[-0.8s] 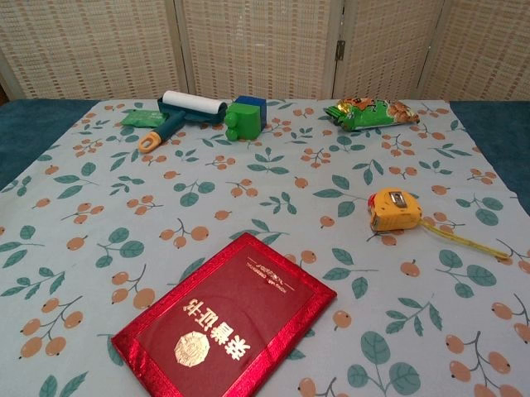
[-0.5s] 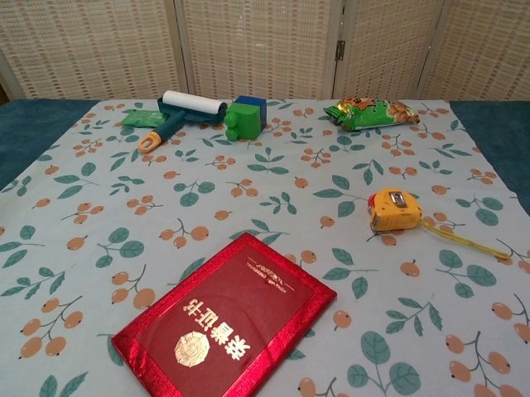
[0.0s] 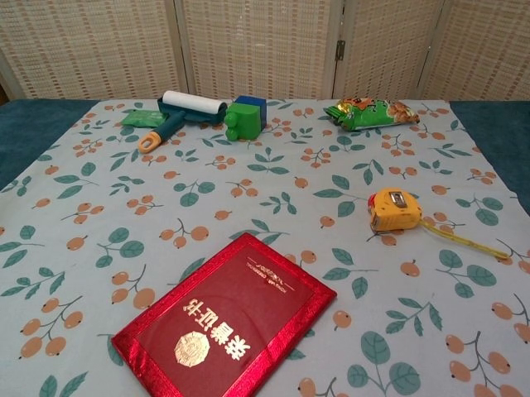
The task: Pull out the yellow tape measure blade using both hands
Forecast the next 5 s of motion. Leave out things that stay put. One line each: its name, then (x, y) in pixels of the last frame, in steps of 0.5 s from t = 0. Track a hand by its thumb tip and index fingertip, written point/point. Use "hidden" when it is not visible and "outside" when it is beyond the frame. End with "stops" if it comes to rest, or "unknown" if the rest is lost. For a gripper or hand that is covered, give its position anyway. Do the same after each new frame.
yellow tape measure: (395, 210) (395, 210) (394, 210) (393, 209) (349, 168) (284, 131) (242, 117) (226, 116) (223, 121) (222, 125) (222, 126)
left robot hand: outside outside outside outside (68, 108)/(80, 26) (118, 106)/(129, 19) (176, 106)/(186, 15) (202, 109)/(211, 18) (207, 110)/(214, 22) (207, 111)/(213, 25) (206, 112)/(212, 30)
right robot hand: outside (440, 208)/(396, 155) (421, 216)/(382, 175) (402, 225)/(368, 194) (353, 186)/(331, 149) (284, 149)/(275, 107) (240, 135)/(238, 90) (224, 135)/(223, 89) (220, 140)/(218, 94) (218, 143)/(217, 98) (218, 144)/(217, 98)

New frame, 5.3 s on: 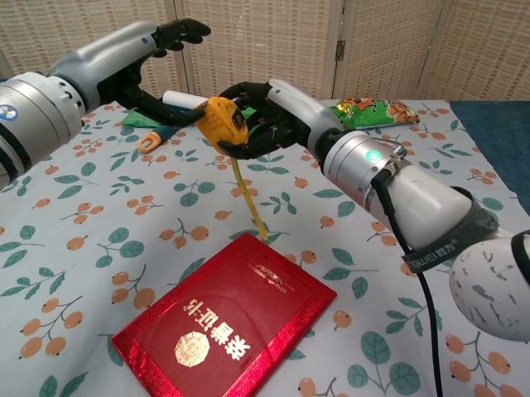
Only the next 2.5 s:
yellow tape measure: (222, 126) (223, 124) (225, 122) (230, 121) (250, 125) (296, 139)
left robot hand: (204, 112)/(210, 31) (202, 100)/(211, 36) (191, 83)/(212, 63) (183, 72)/(206, 79) (161, 59)/(180, 68) (121, 50)/(144, 68)
right robot hand: (218, 144)/(217, 98) (221, 143)/(220, 97) (224, 141)/(223, 96) (230, 139)/(228, 95) (252, 144)/(247, 102) (304, 158)/(293, 117)

